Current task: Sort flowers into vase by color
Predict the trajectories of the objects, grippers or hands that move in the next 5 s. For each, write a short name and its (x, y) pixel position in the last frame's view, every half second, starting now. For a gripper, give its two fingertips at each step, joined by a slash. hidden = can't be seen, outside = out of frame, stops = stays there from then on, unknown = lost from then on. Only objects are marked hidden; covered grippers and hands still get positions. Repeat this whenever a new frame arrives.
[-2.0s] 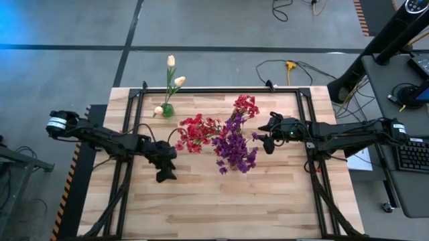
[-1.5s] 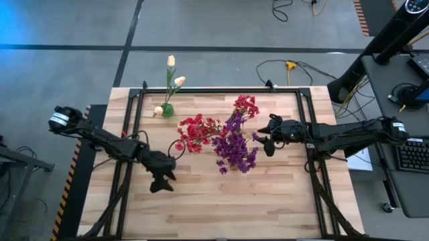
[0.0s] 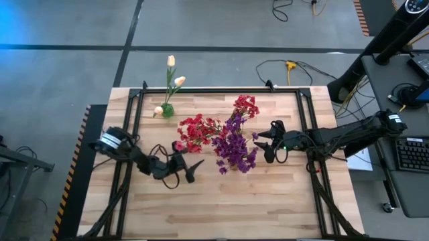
robot's left gripper: (198, 149)/(204, 160) (206, 146)/(213, 157) (213, 142)/(217, 153) (213, 135)/(218, 146) (213, 132)/(219, 144) (212, 132)/(218, 144) (203, 138)/(208, 150) (203, 137)/(208, 149) (204, 142)/(207, 154) (209, 133)/(212, 139) (210, 132)/(214, 139)
robot's right gripper: (254, 142)/(257, 135) (253, 141)/(256, 134) (253, 140)/(256, 133) (253, 140)/(256, 133) (253, 140)/(256, 133) (252, 142)/(255, 134) (250, 130)/(252, 120) (238, 122)/(242, 111) (238, 120)/(242, 109) (240, 119)/(245, 108) (246, 119)/(251, 108)

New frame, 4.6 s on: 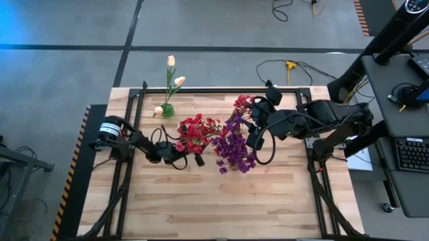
robot's left gripper: (209, 133)/(212, 139) (210, 131)/(214, 140) (210, 130)/(214, 139) (210, 130)/(214, 139) (206, 134)/(210, 143) (209, 140)/(212, 149) (208, 140)/(211, 148) (210, 137)/(213, 145) (212, 137)/(214, 146) stops
robot's right gripper: (240, 119)/(245, 108) (254, 113)/(260, 103) (253, 129)/(259, 121) (246, 129)/(249, 122) (236, 134)/(237, 127) (231, 136)/(232, 129) (230, 134)/(232, 126) (228, 138)/(229, 127) (227, 141)/(227, 130) stops

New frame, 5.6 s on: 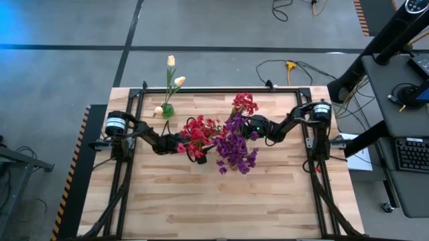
robot's left gripper: (215, 136)/(217, 144) (215, 136)/(216, 144) (214, 136)/(216, 145) (214, 137)/(216, 145) (212, 138)/(214, 146) (207, 139)/(208, 148) (204, 142)/(205, 151) (204, 141)/(206, 149) (211, 138)/(213, 146) (210, 135)/(212, 143) (213, 135)/(215, 143)

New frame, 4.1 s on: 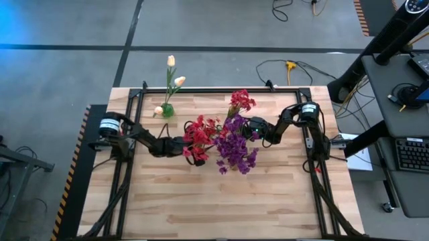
large red and pink flower bunch: (204, 135) (203, 135) (204, 134) (204, 133) (205, 133) (205, 132) (204, 132) (206, 131) (210, 129) (213, 128) (214, 127)
robot's left gripper: (211, 138)/(213, 146) (210, 134)/(212, 142) (214, 135)/(216, 143) (215, 136)/(217, 144) (215, 138)/(216, 146) (206, 136)/(208, 145) (207, 133)/(210, 142) (208, 131)/(210, 138) (214, 135)/(214, 135) (215, 134)/(215, 134) (214, 132)/(216, 138)

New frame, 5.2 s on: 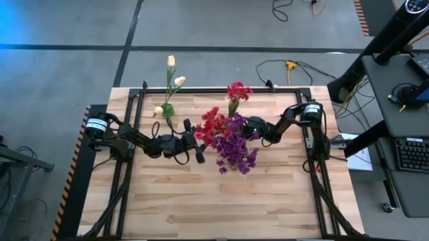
robot's left gripper: (212, 129)/(215, 138) (210, 130)/(214, 140) (201, 135)/(204, 147) (183, 132)/(185, 144) (174, 126)/(177, 138) (169, 136)/(169, 146) (168, 139)/(168, 148) (170, 134)/(171, 141) (171, 135)/(173, 143) stops
robot's right gripper: (221, 142)/(222, 130) (223, 142)/(223, 129) (229, 142)/(228, 129) (237, 131)/(239, 117) (251, 129)/(253, 115) (263, 133)/(263, 118) (270, 139)/(268, 123) (279, 147)/(276, 130) (280, 146)/(275, 130) (273, 141)/(271, 127) (271, 142)/(271, 127)

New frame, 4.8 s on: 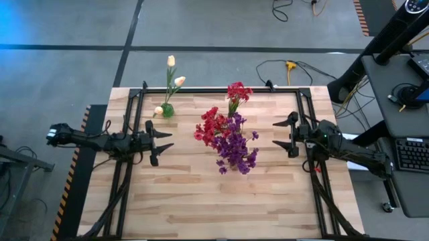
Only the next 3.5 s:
robot's right gripper: (271, 142)/(271, 127) (271, 142)/(270, 127) (271, 146)/(270, 131) (270, 147)/(269, 132) (268, 150)/(266, 136) stops

